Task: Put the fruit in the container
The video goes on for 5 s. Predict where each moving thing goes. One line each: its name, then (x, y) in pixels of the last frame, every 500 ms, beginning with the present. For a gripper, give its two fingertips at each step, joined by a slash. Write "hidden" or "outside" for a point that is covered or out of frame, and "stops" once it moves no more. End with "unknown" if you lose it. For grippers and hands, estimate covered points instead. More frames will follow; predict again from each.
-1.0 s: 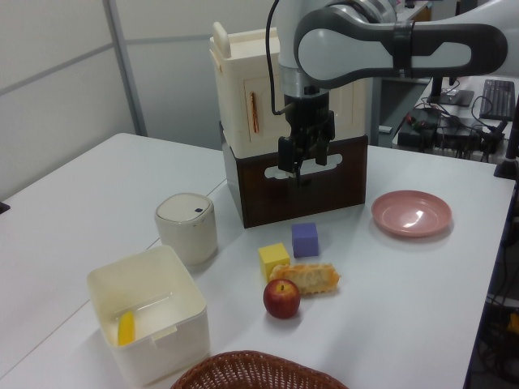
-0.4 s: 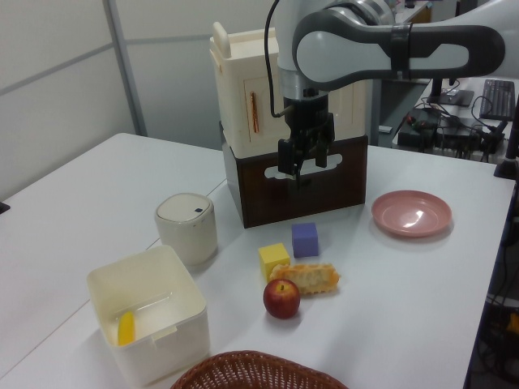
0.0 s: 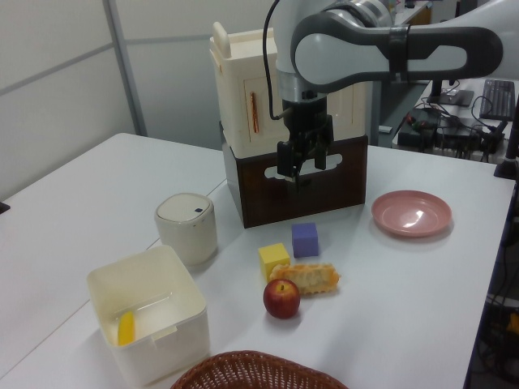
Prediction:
red apple: (281, 298) (281, 298) (281, 298) (281, 298) (281, 298) (282, 297) (266, 279) (231, 250) (184, 249) (168, 275) (155, 324)
gripper: (320, 169)/(295, 190) (308, 207)/(287, 231) (303, 243)/(284, 268) (294, 273)/(276, 298) (294, 280)/(277, 306) (293, 285)/(279, 307) (281, 271)/(266, 293) (246, 234)/(227, 254) (196, 237)/(176, 259) (178, 257)/(158, 282) (179, 256)/(156, 284)

